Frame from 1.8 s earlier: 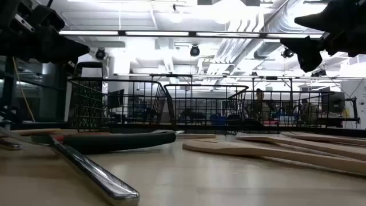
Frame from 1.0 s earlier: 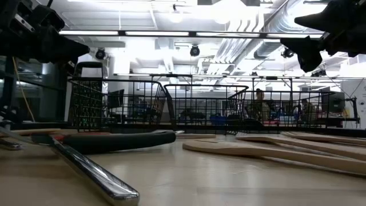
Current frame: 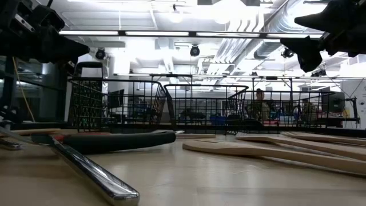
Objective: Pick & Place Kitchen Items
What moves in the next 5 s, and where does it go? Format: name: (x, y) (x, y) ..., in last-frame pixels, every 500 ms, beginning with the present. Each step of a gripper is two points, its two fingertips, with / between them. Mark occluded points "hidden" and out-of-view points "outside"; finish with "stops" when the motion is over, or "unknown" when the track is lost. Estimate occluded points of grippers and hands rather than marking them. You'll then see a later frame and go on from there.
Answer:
robot's right gripper: (294, 23)/(281, 41) (294, 23)/(281, 41) (294, 23)/(281, 41) (294, 23)/(281, 41) (294, 23)/(281, 41) (294, 23)/(281, 41) (284, 30)/(277, 48) (275, 29)/(275, 45) (269, 30)/(274, 43) (287, 42)/(295, 56) (345, 71)/(328, 81)

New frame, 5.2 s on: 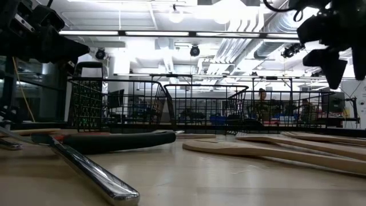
robot's right gripper: (360, 81)/(335, 89) outside/(343, 109) outside/(352, 130) outside/(351, 138) outside/(356, 144) outside/(365, 135) outside/(356, 138) outside/(360, 139) outside outside outside

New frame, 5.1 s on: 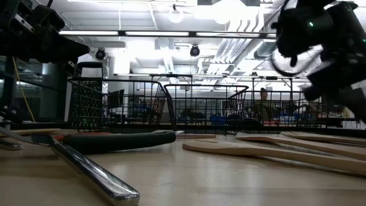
robot's right gripper: outside outside (355, 110)/outside (352, 118)/outside (362, 122)/outside outside outside outside outside outside (334, 125)/(337, 126)

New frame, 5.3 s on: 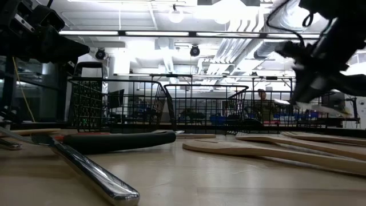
silver table knife: (311, 107) (264, 75) (231, 52) (221, 51) (210, 68) (207, 91) (206, 101) (203, 98) (200, 86) (199, 90) (200, 107)
robot's right gripper: (287, 101)/(289, 103) (249, 69)/(250, 70) (227, 45)/(228, 47) (219, 45)/(220, 46) (205, 60)/(207, 61) (205, 89)/(206, 90) (201, 100)/(202, 100) (199, 100)/(200, 100) (191, 74)/(192, 75) (192, 79)/(193, 80) (194, 101)/(195, 102)

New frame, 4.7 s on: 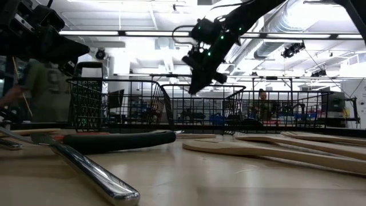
silver table knife: (199, 97) (201, 114) (202, 116) (203, 118) (204, 120) (204, 120) (205, 120) (204, 123) (203, 130) stops
robot's right gripper: (192, 93)/(193, 93) (194, 109)/(195, 110) (196, 114)/(197, 115) (197, 115)/(199, 116) (197, 115)/(200, 116) (197, 115)/(199, 116) (196, 115)/(198, 115) (195, 115)/(198, 115) (192, 109)/(200, 112) (194, 73)/(200, 77) (208, 75)/(212, 78)

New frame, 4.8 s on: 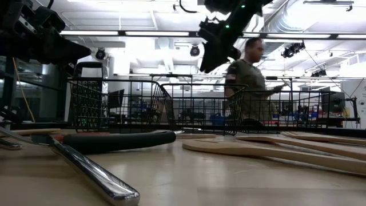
robot's left gripper: (89, 54)/(89, 54) (89, 53)/(89, 53) (91, 53)/(91, 53) (91, 53)/(91, 53) (91, 53)/(91, 53) (91, 53)/(91, 53) (91, 53)/(91, 53) (91, 53)/(91, 53) (93, 55)/(92, 54) (92, 65)/(89, 60) (60, 90)/(51, 83)
robot's right gripper: (204, 70)/(209, 72) (219, 74)/(222, 80) (247, 66)/(247, 73) (259, 66)/(258, 74) (260, 69)/(260, 77) (262, 55)/(260, 64) (270, 41)/(266, 51) (277, 58)/(274, 66) (281, 68)/(278, 75) stops

